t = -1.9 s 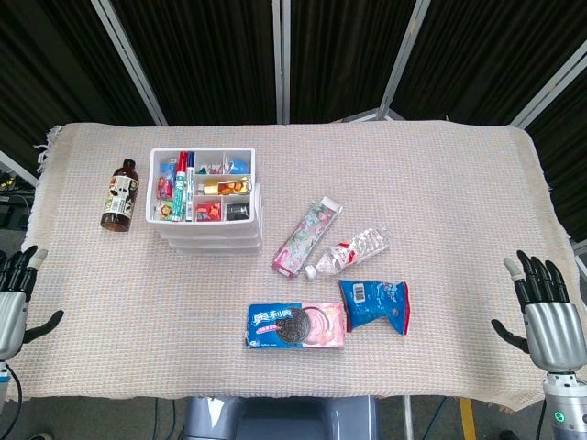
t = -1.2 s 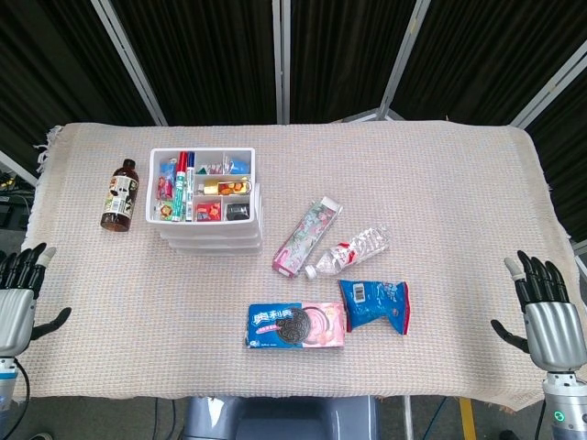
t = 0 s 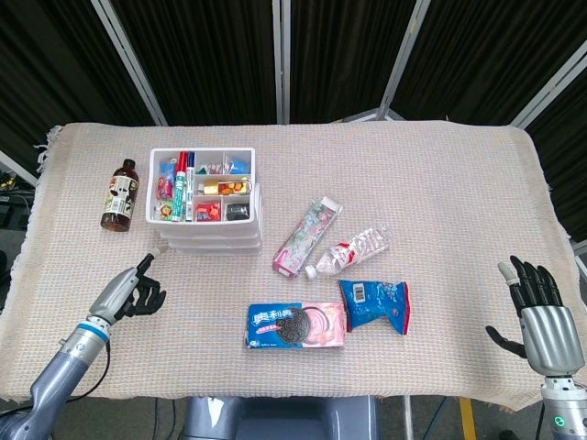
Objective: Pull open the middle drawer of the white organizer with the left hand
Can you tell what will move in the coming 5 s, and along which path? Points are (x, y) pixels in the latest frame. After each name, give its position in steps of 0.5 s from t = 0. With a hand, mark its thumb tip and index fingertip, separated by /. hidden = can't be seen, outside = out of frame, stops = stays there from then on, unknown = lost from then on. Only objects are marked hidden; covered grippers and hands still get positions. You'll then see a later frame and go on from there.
left robot hand: (164, 292)/(166, 247) (191, 283)/(192, 242) (207, 284)/(208, 243) (220, 284)/(221, 244) (227, 281)/(227, 243) (228, 281)/(231, 248) (224, 294)/(231, 264) (206, 294)/(210, 262) (184, 284)/(188, 253) (173, 273)/(181, 247) (173, 274)/(182, 247)
right robot hand: (487, 328)/(501, 265) (485, 330)/(496, 267) (485, 331)/(496, 267) (485, 331)/(497, 266) (485, 330)/(498, 266) (484, 331)/(496, 267) (484, 331)/(496, 267) (483, 332)/(494, 267) (482, 332)/(491, 268) stops

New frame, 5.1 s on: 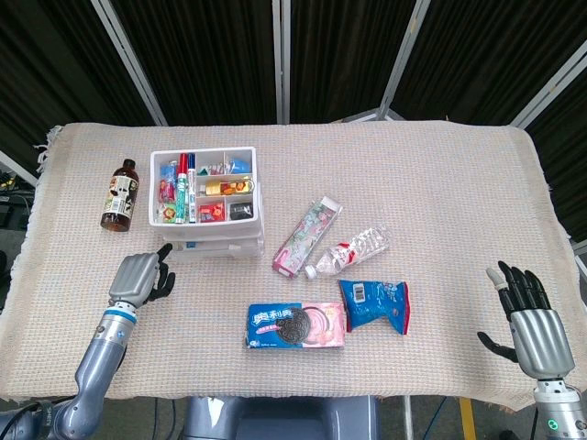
translucent plastic drawer: (216, 230) (216, 243) (216, 257) (216, 264) stops
blue binder clip: (192, 243) (192, 256) (192, 270) (193, 277) stops
left robot hand: (173, 274)/(182, 247) (174, 285)/(182, 267) (172, 299)/(182, 282) (171, 306)/(181, 289) (173, 309)/(184, 292) (172, 310)/(182, 283) (169, 300)/(176, 271) (170, 282)/(178, 258) (181, 285)/(195, 263) (188, 287)/(205, 265) (187, 287)/(203, 265)

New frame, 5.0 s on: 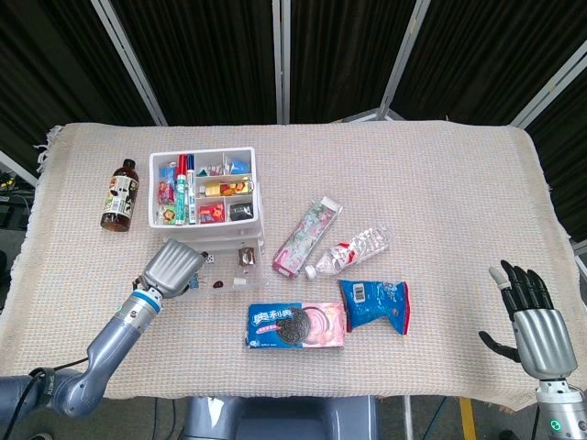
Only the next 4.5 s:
blue binder clip: (194, 280) (194, 280) (194, 280) (195, 280) (196, 280) (196, 280) (195, 278) (192, 273) (176, 276) (151, 288)
left robot hand: (187, 287)/(203, 265) (188, 287)/(203, 268) (189, 288)/(202, 269) (193, 288)/(201, 272) (194, 287)/(200, 274) (194, 285)/(199, 274) (193, 283)/(198, 272) (188, 279)/(195, 267) (172, 281)/(180, 269) (147, 293)/(155, 281)

